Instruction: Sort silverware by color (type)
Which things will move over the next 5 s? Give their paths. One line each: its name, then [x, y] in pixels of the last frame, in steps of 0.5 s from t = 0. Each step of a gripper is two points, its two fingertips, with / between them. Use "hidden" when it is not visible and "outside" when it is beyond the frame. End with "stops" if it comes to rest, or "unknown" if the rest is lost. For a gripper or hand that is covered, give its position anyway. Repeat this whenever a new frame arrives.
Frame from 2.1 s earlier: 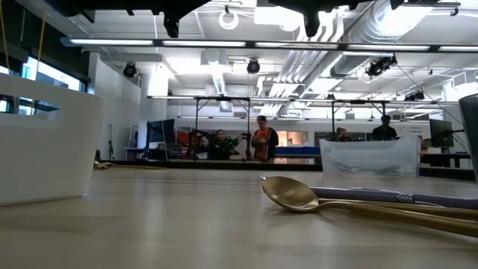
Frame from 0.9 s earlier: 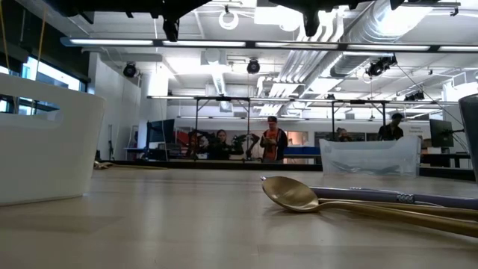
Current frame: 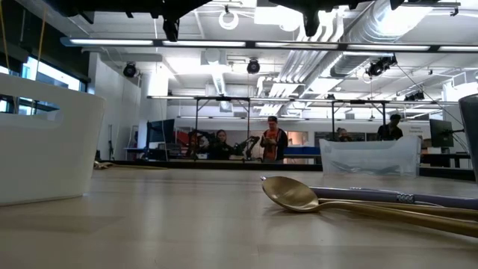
gray-handled knife: [362, 191] [362, 191] [362, 191] [362, 191] [362, 191] [362, 191] [362, 191] [362, 191] [362, 191] [361, 191] [333, 187]
robot's right gripper: outside outside [268, 4]/[269, 4] [271, 16]/[274, 32] outside/[273, 5] outside outside/[353, 21] [378, 138]/[357, 138] [351, 170]/[337, 162] [363, 192]/[349, 181] [331, 185]/[325, 174]

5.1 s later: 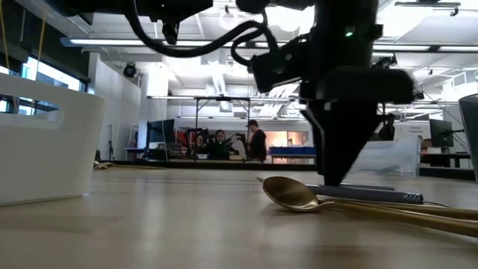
gray-handled knife: [326, 185] [306, 184] [294, 183] [293, 183] [292, 182] [299, 182] [299, 182] [305, 145] [310, 114] [315, 83] [304, 55]
robot's left gripper: [212, 3]/[212, 3] [212, 3]/[212, 3] outside outside outside outside outside outside outside outside outside
robot's right gripper: [326, 184]/[320, 173] [303, 181]/[290, 172] [299, 180]/[281, 175] [305, 181]/[283, 176] [306, 195]/[285, 190] [300, 195]/[299, 195] [303, 194]/[301, 194] [307, 149]/[305, 149] [364, 134]/[362, 134] [337, 85]/[337, 86] [287, 27]/[287, 28]

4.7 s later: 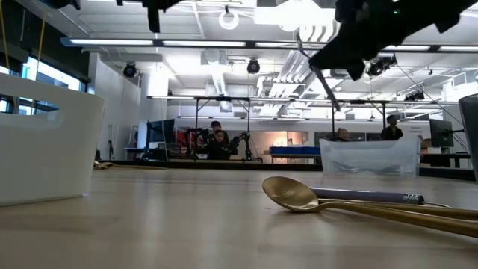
gray-handled knife: [317, 71] [295, 44] [274, 17] [270, 11] [270, 11] hidden hidden hidden hidden hidden hidden
robot's right gripper: [310, 66]/[310, 67] [277, 6]/[277, 7] outside outside outside outside outside outside outside outside outside

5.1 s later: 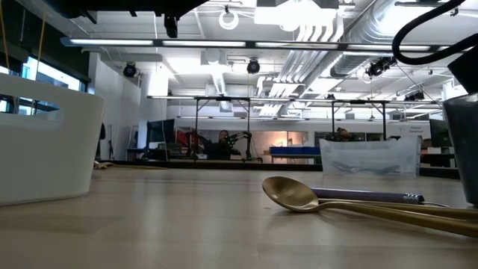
robot's right gripper: outside outside [429, 50]/[419, 71] [283, 19]/[284, 34] outside outside outside stops

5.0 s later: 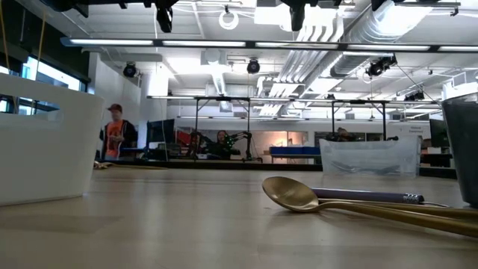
gray-handled spoon: [403, 198] [403, 198] [403, 198] [403, 198] [403, 198] [403, 198] [403, 198] [403, 198] [403, 198] [403, 197] [363, 193]
robot's right gripper: outside outside outside [304, 20]/[304, 20] [355, 76]/[356, 85] [372, 108]/[385, 124] [361, 135]/[373, 143] [350, 158]/[363, 162] [346, 200]/[360, 199] [338, 201]/[347, 199] [312, 194]/[315, 193]

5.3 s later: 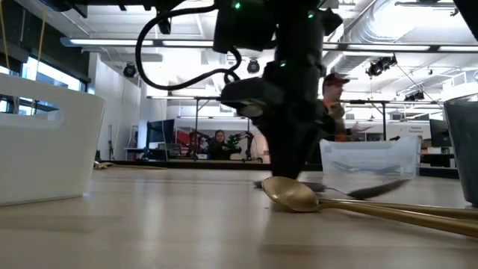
gray-handled spoon: [332, 189] [263, 159] [242, 119] [308, 102] [270, 42] [259, 8] [258, 5] hidden hidden hidden [473, 69]
robot's left gripper: outside outside outside outside [202, 0]/[202, 0] outside outside outside outside outside outside
robot's right gripper: [277, 187]/[280, 187] [225, 155]/[228, 155] [234, 115]/[236, 116] [282, 93]/[284, 95] [253, 14]/[254, 17] outside outside outside outside outside outside

